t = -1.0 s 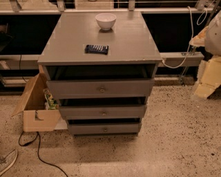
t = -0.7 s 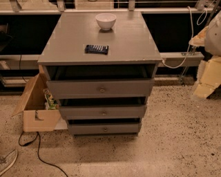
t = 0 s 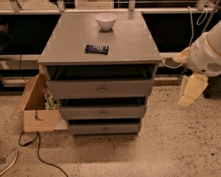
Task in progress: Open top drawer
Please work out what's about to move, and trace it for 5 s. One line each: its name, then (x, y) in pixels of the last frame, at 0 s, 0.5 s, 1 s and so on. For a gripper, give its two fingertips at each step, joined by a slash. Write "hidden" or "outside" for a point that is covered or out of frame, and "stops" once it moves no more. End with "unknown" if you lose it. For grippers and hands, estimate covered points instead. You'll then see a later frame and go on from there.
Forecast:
gray drawer with round knob: (101, 82) (101, 82) (101, 82) (101, 82) (101, 82) (101, 82) (101, 82) (101, 82) (101, 82) (101, 85) (101, 87)
robot gripper with yellow fingers: (173, 59)/(180, 108) (159, 67)/(163, 111) (151, 71)/(155, 111) (142, 73)/(148, 110) (132, 73)/(139, 108) (124, 72)/(132, 104) (122, 72)/(128, 102) (121, 73)/(126, 102) (121, 76)/(125, 103) (122, 80)/(124, 96) (123, 83)/(124, 94)

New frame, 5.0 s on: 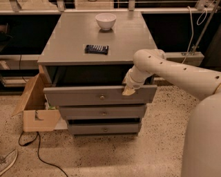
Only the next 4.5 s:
gray drawer with round knob: (101, 87) (101, 88) (101, 89) (100, 89) (100, 90) (100, 90) (100, 92) (100, 99) (100, 102) (100, 102)
robot gripper with yellow fingers: (123, 83)/(124, 94) (123, 85)/(124, 95) (123, 86)/(124, 96) (122, 86)/(125, 100) (121, 84)/(127, 111) (120, 86)/(128, 117) (120, 91)/(126, 115) (122, 102)/(126, 116) (123, 105)/(126, 117) (123, 105)/(126, 117)

